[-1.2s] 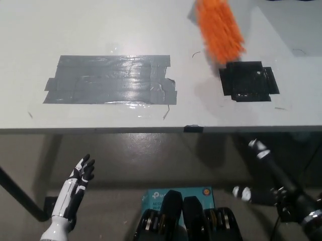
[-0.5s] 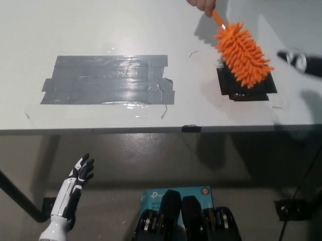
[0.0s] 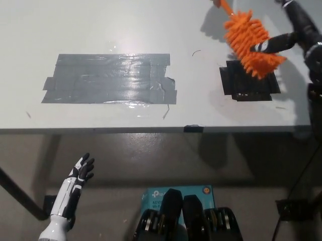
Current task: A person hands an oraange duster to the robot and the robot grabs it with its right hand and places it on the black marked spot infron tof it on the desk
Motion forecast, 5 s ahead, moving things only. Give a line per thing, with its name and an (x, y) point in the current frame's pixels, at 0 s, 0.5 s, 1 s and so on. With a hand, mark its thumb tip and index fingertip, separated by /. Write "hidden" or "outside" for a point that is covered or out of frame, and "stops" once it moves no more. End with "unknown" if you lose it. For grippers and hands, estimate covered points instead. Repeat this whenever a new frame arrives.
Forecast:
orange duster: (249, 39) (249, 40) (251, 35) (259, 12) (271, 7) (268, 40) (266, 74) stops
left robot hand: (93, 166)/(89, 153) (91, 164)/(87, 152) (90, 162)/(86, 150) (90, 161)/(86, 149) (87, 162)/(83, 149) (87, 162)/(83, 148) (89, 164)/(84, 147) (92, 162)/(86, 145) (88, 160)/(88, 145) (86, 161)/(91, 149) (91, 165)/(94, 154)
right robot hand: (251, 49)/(277, 0) (241, 72)/(262, 40) (253, 57)/(265, 32) (258, 32)/(273, 10) (264, 16)/(280, 6) (261, 59)/(277, 32) (249, 73)/(261, 41) (246, 41)/(269, 11) (253, 53)/(280, 13) (250, 136)/(271, 77) (238, 189)/(267, 144)
human hand: (222, 1)/(218, 7) (226, 2)/(222, 7) (228, 3)/(225, 10) outside outside outside outside outside outside outside outside

